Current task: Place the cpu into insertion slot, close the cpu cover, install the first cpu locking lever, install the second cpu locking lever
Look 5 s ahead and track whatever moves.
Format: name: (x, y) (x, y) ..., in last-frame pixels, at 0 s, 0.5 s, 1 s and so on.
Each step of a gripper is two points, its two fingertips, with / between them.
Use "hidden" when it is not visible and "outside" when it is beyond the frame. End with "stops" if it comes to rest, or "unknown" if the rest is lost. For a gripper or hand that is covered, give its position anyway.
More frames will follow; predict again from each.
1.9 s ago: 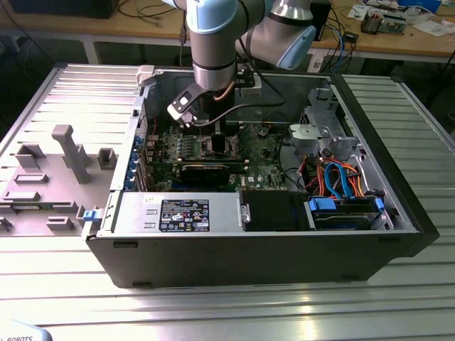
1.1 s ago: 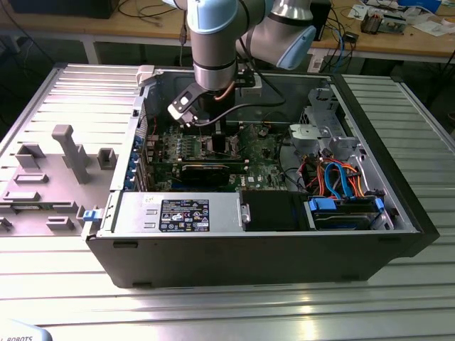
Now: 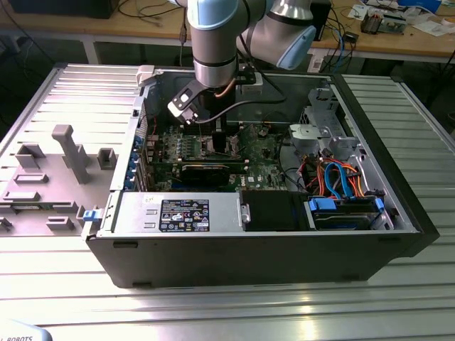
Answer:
gripper: (219, 153)/(218, 135) (219, 153)/(218, 135) (220, 151)/(219, 133) (220, 150)/(219, 133) (220, 146)/(219, 137) (219, 141)/(219, 139) stops

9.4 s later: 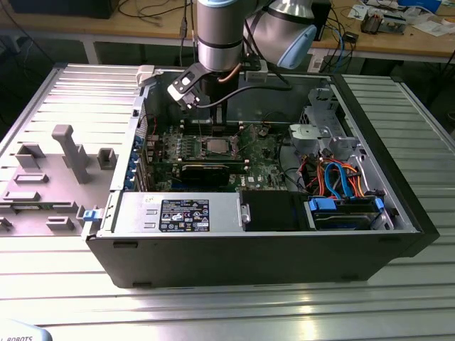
gripper: (217, 136)/(217, 135) (217, 135)/(217, 135) (218, 135)/(218, 135) (218, 135)/(218, 135) (218, 134)/(218, 134) (218, 131)/(218, 131) (218, 129)/(218, 129) (218, 125)/(218, 125) stops

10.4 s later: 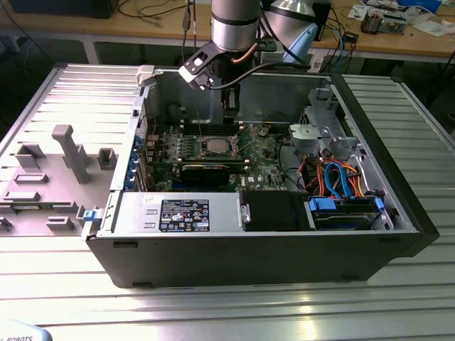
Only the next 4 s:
gripper: (228, 123)/(228, 123) (228, 123)/(228, 123) (229, 123)/(229, 123) (230, 123)/(230, 123) (231, 123)/(231, 123) (232, 123)/(232, 123) (235, 123)/(235, 123) stops

